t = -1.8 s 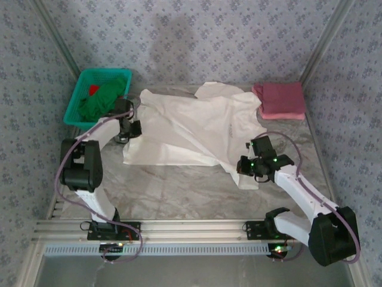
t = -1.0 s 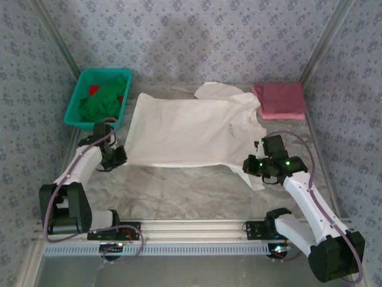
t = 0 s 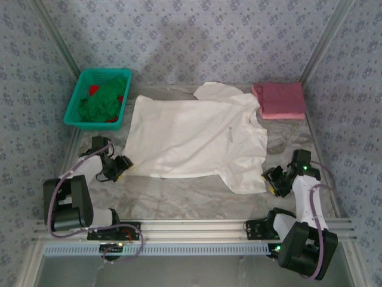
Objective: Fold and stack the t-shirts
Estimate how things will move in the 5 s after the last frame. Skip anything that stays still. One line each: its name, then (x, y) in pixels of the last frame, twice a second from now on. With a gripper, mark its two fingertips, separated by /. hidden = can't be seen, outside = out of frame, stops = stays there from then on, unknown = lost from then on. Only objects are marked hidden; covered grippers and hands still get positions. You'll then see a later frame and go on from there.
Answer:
robot's left gripper: (123, 174)/(131, 167) (124, 173)/(125, 173) (124, 172)/(124, 172) (121, 159)/(121, 159) (118, 161)/(118, 161) (113, 152)/(113, 152) (120, 163)/(120, 163) (121, 159)/(121, 159) (122, 146)/(124, 144) (130, 144)/(138, 142) (134, 169)/(140, 167)
robot's right gripper: (263, 178)/(269, 188) (261, 181)/(266, 191) (262, 185)/(262, 186) (275, 169)/(275, 169) (283, 156)/(283, 157) (295, 146)/(295, 147) (282, 159)/(282, 160) (271, 145)/(272, 145) (267, 125)/(269, 127) (255, 124)/(260, 128) (235, 152)/(241, 157)

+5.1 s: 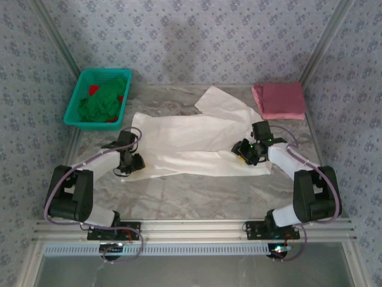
white t-shirt: (202, 141) (202, 140) (202, 139) (202, 139) (202, 140) (202, 141) (202, 141) (205, 147) (210, 159) stops
robot's left gripper: (134, 168)/(141, 166) (135, 165)/(142, 163) (134, 166)/(141, 163) (133, 168)/(139, 166) (135, 169)/(140, 165) (127, 167)/(134, 164) (145, 124)/(148, 123) (153, 131)/(156, 130) (153, 145)/(158, 143) (134, 127)/(144, 124) (138, 138)/(148, 135)
robot's right gripper: (233, 152)/(240, 157) (235, 150)/(235, 151) (229, 119)/(235, 122) (236, 144)/(237, 144) (251, 173)/(251, 173) (261, 166)/(262, 167) (232, 107)/(232, 108) (236, 124)/(237, 124) (245, 132)/(245, 133) (225, 96)/(233, 100) (223, 101)/(232, 104)

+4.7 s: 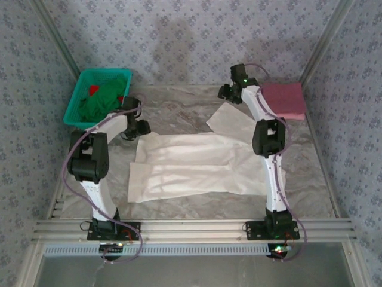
white t-shirt: (210, 159) (210, 159) (209, 158) (207, 155) (205, 154) (205, 155) (206, 154) (206, 152) (206, 149) stops
robot's left gripper: (136, 135)/(146, 131) (139, 138)/(147, 135) (141, 135)/(141, 135) (136, 121)/(136, 121) (137, 131)/(137, 131) (138, 132)/(138, 132) (138, 132)/(138, 132) (136, 126)/(136, 126) (135, 118)/(135, 118) (131, 129)/(131, 129) (128, 114)/(128, 114)
robot's right gripper: (222, 96)/(231, 99) (223, 103)/(231, 105) (228, 101)/(228, 101) (236, 85)/(237, 85) (223, 94)/(232, 98) (220, 99)/(227, 101) (227, 100)/(227, 100) (234, 77)/(235, 78) (232, 80)/(232, 80) (241, 86)/(242, 86) (242, 81)/(242, 82)

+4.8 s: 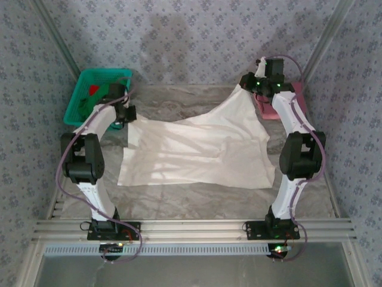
white t-shirt: (205, 148) (201, 152) (198, 156) (197, 158) (197, 158) (197, 158) (197, 159) (197, 160) (195, 159) (185, 150) (182, 143)
robot's left gripper: (130, 118)/(130, 118) (126, 133)/(126, 133) (121, 137)/(121, 137) (114, 153)/(124, 150) (132, 131)/(143, 131) (133, 135)/(143, 135) (123, 139)/(132, 138) (127, 126)/(135, 124) (128, 150)/(133, 148) (131, 171)/(135, 168) (135, 175)/(139, 173)
robot's right gripper: (241, 81)/(241, 81) (246, 99)/(246, 99) (252, 114)/(253, 114) (251, 146)/(256, 148) (226, 143)/(234, 145) (227, 152)/(227, 152) (222, 175)/(222, 175) (219, 157)/(225, 159) (232, 162)/(234, 163) (212, 120)/(214, 121) (217, 100)/(221, 101)

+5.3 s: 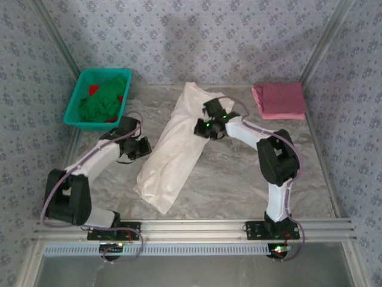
white t-shirt: (182, 143) (190, 141) (198, 139) (205, 138) (203, 138) (199, 138) (199, 138) (198, 138) (196, 138) stops
robot's left gripper: (148, 151)/(149, 151) (155, 168)/(156, 168) (157, 155)/(164, 153) (174, 174)/(184, 174) (175, 171)/(175, 171) (166, 165)/(168, 165) (159, 167)/(167, 167) (162, 169)/(169, 170) (160, 165)/(160, 165) (158, 164)/(158, 164) (157, 166)/(157, 166)
robot's right gripper: (197, 132)/(197, 132) (202, 135)/(202, 136) (210, 123)/(212, 124) (213, 154)/(216, 156) (214, 153)/(217, 154) (216, 157)/(217, 157) (216, 157)/(217, 157) (193, 163)/(197, 165) (183, 185)/(189, 186) (173, 181)/(179, 183) (177, 183)/(178, 183)

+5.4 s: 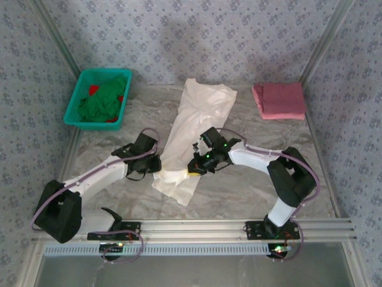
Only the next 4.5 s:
white t-shirt: (194, 138) (194, 139) (194, 140) (194, 142) (193, 145) (192, 148) (192, 149) (192, 148) (195, 138) (196, 136)
robot's left gripper: (156, 166)/(158, 166) (150, 172)/(157, 171) (149, 181)/(153, 180) (154, 182)/(167, 180) (159, 176)/(159, 176) (139, 186)/(148, 182) (145, 177)/(155, 173) (150, 181)/(159, 179) (161, 172)/(168, 170) (164, 173)/(174, 171)
robot's right gripper: (188, 173)/(188, 173) (180, 178)/(181, 178) (181, 183)/(182, 184) (177, 177)/(178, 177) (182, 172)/(182, 172) (179, 200)/(180, 200) (194, 184)/(202, 186) (204, 166)/(205, 166) (210, 136)/(211, 136) (212, 170)/(218, 173)

